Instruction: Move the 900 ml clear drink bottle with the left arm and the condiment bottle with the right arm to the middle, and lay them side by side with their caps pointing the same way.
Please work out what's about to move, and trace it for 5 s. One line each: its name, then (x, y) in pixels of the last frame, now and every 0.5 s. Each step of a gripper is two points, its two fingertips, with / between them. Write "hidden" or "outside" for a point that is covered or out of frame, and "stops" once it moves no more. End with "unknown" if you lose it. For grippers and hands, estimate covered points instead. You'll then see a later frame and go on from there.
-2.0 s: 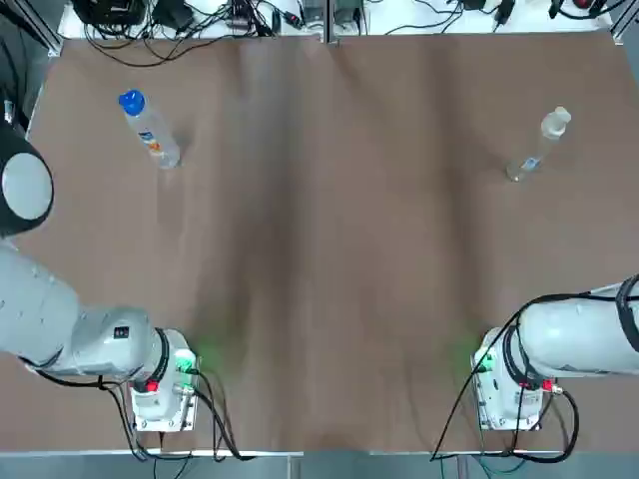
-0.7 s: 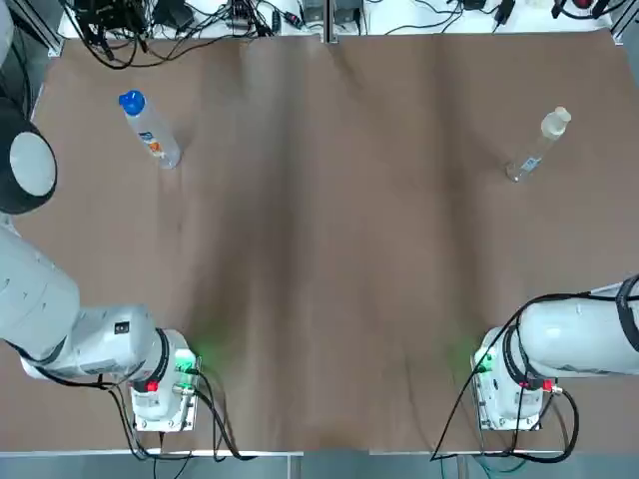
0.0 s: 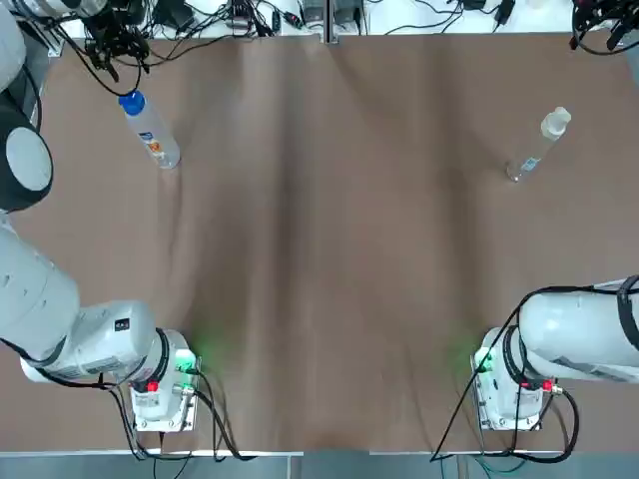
clear drink bottle with blue cap: (151, 131) (151, 131) (151, 131) (151, 131) (151, 131) (152, 129) (156, 124) (174, 116) (212, 109) (248, 113) (270, 115)
clear condiment bottle with white cap: (538, 146) (538, 146) (538, 146) (538, 146) (538, 146) (538, 146) (538, 146) (538, 146) (534, 146) (518, 140) (486, 124)
left gripper: (117, 81)/(148, 72) (116, 92)/(147, 86) (117, 99)/(146, 93) (119, 104)/(148, 98) (119, 107)/(148, 101) (122, 106)/(147, 101) (126, 100)/(151, 95) (145, 91)/(170, 84) (184, 84)/(209, 73) (223, 89)/(245, 75) (248, 92)/(266, 76)
right gripper: (573, 48)/(609, 49) (553, 81)/(585, 80) (548, 102)/(579, 99) (553, 108)/(582, 103) (552, 116)/(579, 111) (550, 122)/(574, 117) (551, 121)/(572, 116) (552, 121)/(571, 115) (547, 120)/(566, 114) (530, 111)/(548, 106) (493, 92)/(511, 90)

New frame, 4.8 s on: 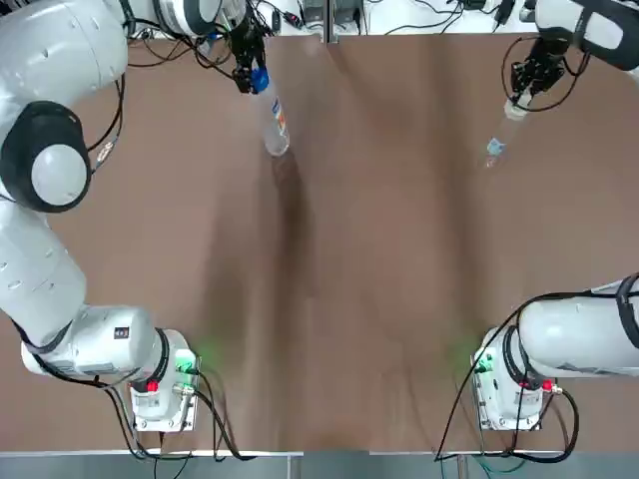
clear condiment bottle with white cap: (505, 130) (457, 116) (410, 106) (373, 106) (348, 114) (338, 123) (340, 130) stops
left gripper: (248, 91)/(266, 76) (248, 93)/(266, 76) (248, 95)/(265, 77) (248, 97)/(264, 75) (246, 99)/(261, 71) (238, 93)/(259, 67) (228, 90)/(258, 73) (226, 85)/(257, 76) (226, 79)/(256, 79) (229, 74)/(256, 85) (238, 73)/(264, 83)
right gripper: (514, 99)/(532, 95) (462, 82)/(480, 82) (413, 69)/(430, 75) (375, 66)/(388, 80) (348, 74)/(358, 89) (336, 85)/(344, 100) (337, 90)/(345, 107) (337, 92)/(346, 109) (337, 92)/(348, 111) (336, 85)/(352, 112) (340, 78)/(361, 103)

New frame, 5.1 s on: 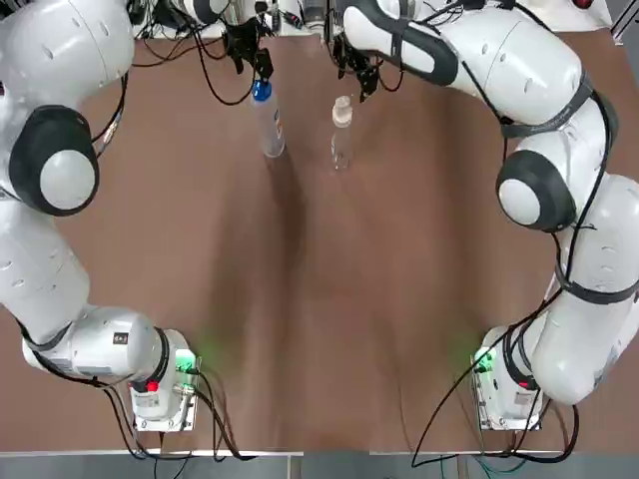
left gripper: (240, 73)/(266, 83) (243, 78)/(269, 88) (246, 83)/(272, 93) (247, 87)/(272, 97) (247, 90)/(269, 99) (247, 92)/(266, 101) (245, 89)/(267, 92) (243, 87)/(268, 83) (244, 85)/(268, 76) (249, 91)/(266, 73) (252, 95)/(266, 74)
right gripper: (340, 77)/(362, 101) (339, 81)/(366, 91) (338, 85)/(370, 82) (339, 93)/(360, 81) (342, 102)/(353, 86) (344, 111)/(347, 92) (343, 116)/(346, 95) (342, 122)/(344, 98) (341, 121)/(343, 101) (341, 119)/(342, 102) (341, 115)/(344, 98)

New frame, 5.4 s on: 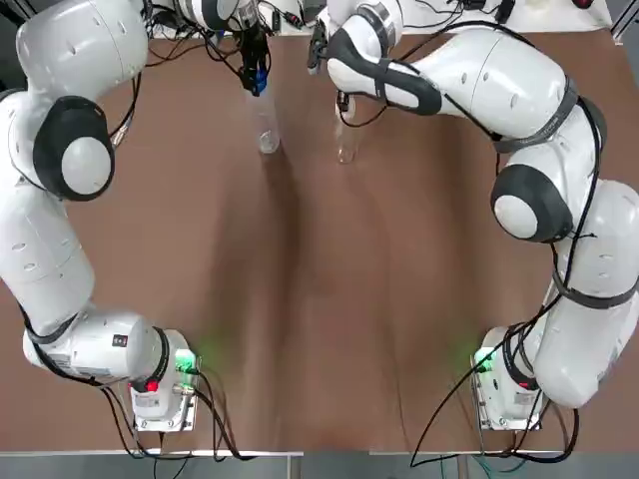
clear condiment bottle with white cap: (345, 127) (349, 117) (349, 111) (347, 110) (338, 114) (332, 112) stops
left gripper: (255, 96)/(267, 74) (255, 96)/(267, 74) (251, 95)/(266, 70) (247, 90)/(262, 62) (226, 78)/(246, 52) (191, 60)/(218, 43) outside outside outside outside outside
right gripper: (342, 110)/(346, 94) (346, 97)/(355, 83) (345, 88)/(357, 77) (341, 86)/(355, 78) (331, 91)/(346, 83) (324, 90)/(339, 83) (324, 88)/(340, 82) (320, 85)/(343, 80) (317, 83)/(345, 78) (331, 71)/(362, 63) (346, 59)/(379, 49)

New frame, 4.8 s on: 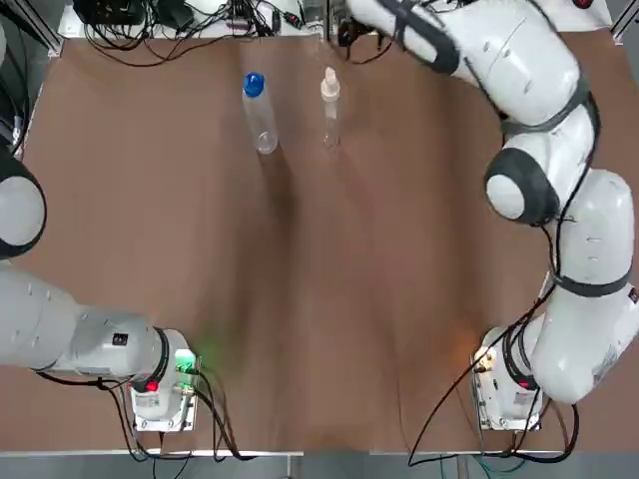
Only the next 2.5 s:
right gripper: (346, 59)/(379, 49) outside outside (553, 9)/(596, 15) (543, 15)/(585, 17) (536, 13)/(577, 13)

